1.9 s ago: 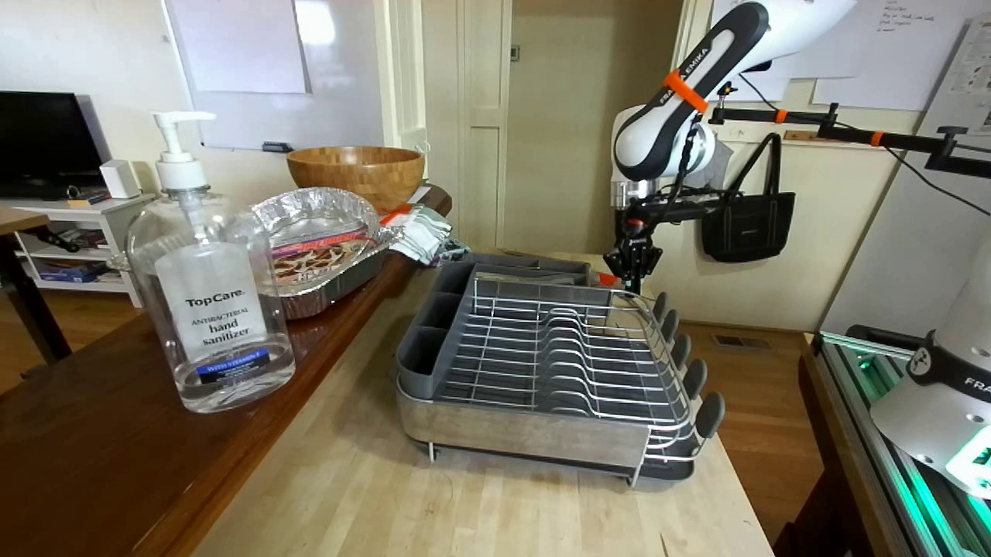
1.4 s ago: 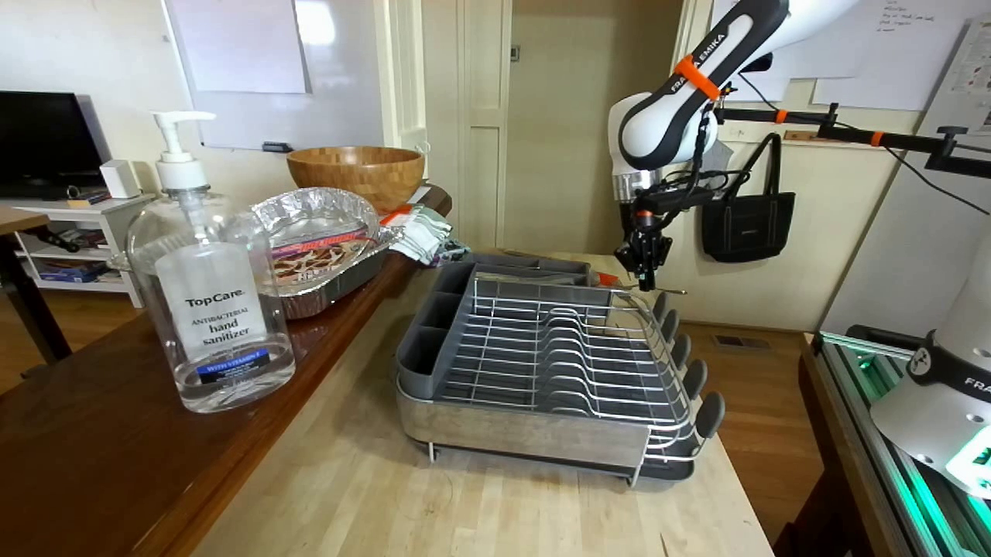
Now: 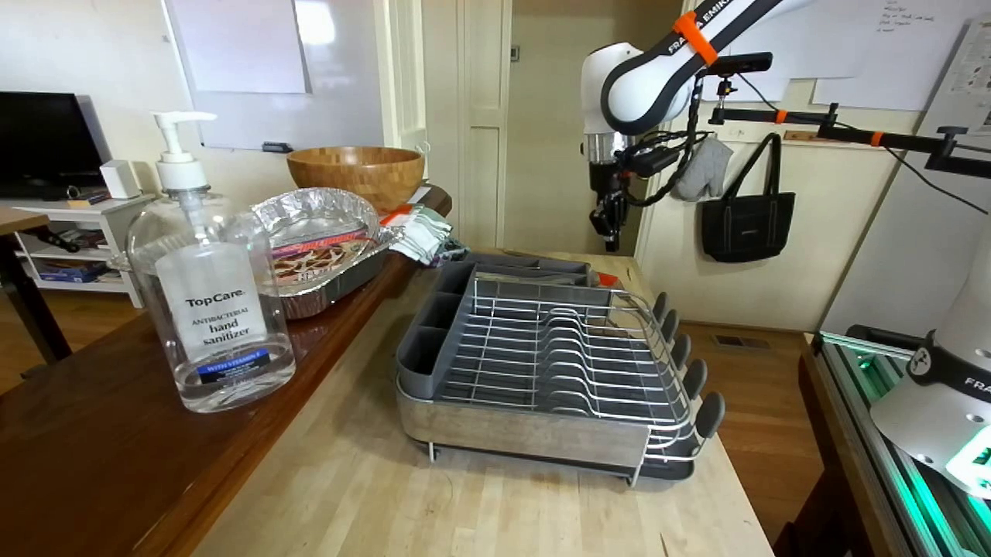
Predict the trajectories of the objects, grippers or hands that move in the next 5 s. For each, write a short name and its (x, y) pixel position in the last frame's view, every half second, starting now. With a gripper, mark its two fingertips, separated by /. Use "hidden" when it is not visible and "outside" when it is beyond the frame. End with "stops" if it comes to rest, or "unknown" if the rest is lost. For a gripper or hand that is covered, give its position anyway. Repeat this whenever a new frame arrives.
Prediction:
gripper: (614, 250)/(612, 252) (614, 256)/(608, 260) (628, 273)/(608, 283) (633, 297)/(612, 307) (630, 298)/(609, 307) (630, 305)/(609, 313) (631, 308)/(610, 315) (623, 309)/(603, 314) (620, 314)/(601, 319) (613, 317)/(598, 321) (604, 320)/(601, 320)

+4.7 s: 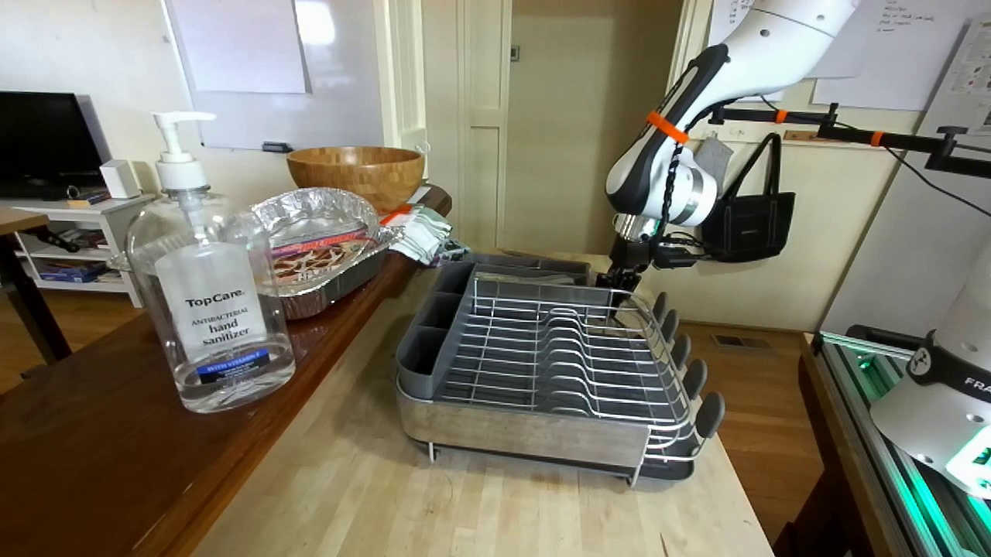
thin metal utensil: (619, 322) (619, 315) (620, 301) (622, 287) (617, 274) (598, 262) (579, 251) (565, 259) (551, 270) (538, 280) (525, 279)
gripper: (609, 318)/(599, 320) (603, 320)/(602, 320) (609, 317)/(608, 318) (617, 297)/(615, 297) (610, 272)/(609, 273) (590, 245)/(589, 246) (574, 249)/(574, 250) (560, 265)/(559, 266) (550, 281)/(550, 281) (539, 286)/(538, 287) (526, 292)/(526, 293)

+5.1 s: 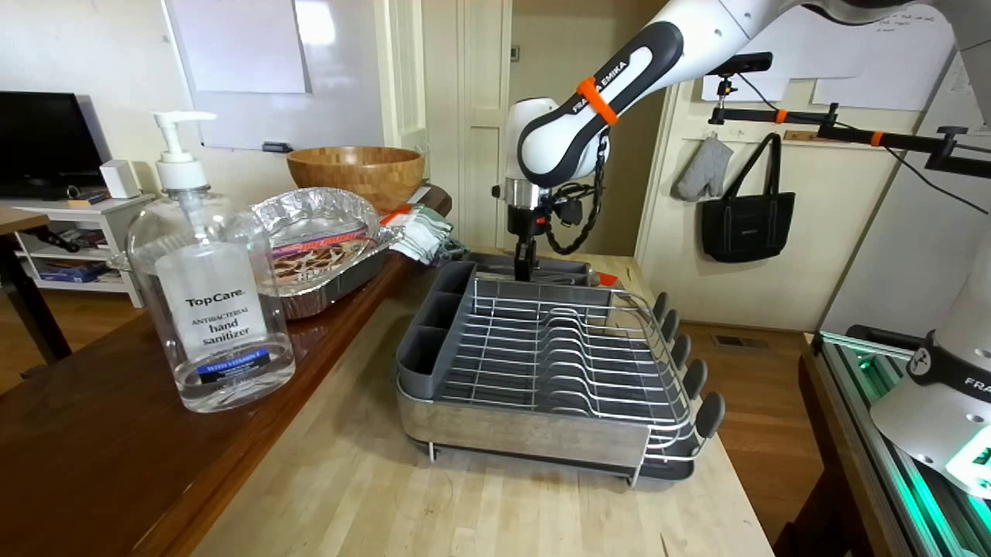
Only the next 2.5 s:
gripper: (525, 292)/(525, 293) (523, 289)/(520, 297) (520, 276)/(514, 292) (521, 267)/(512, 283) (536, 252)/(516, 264) (570, 241)/(545, 251)

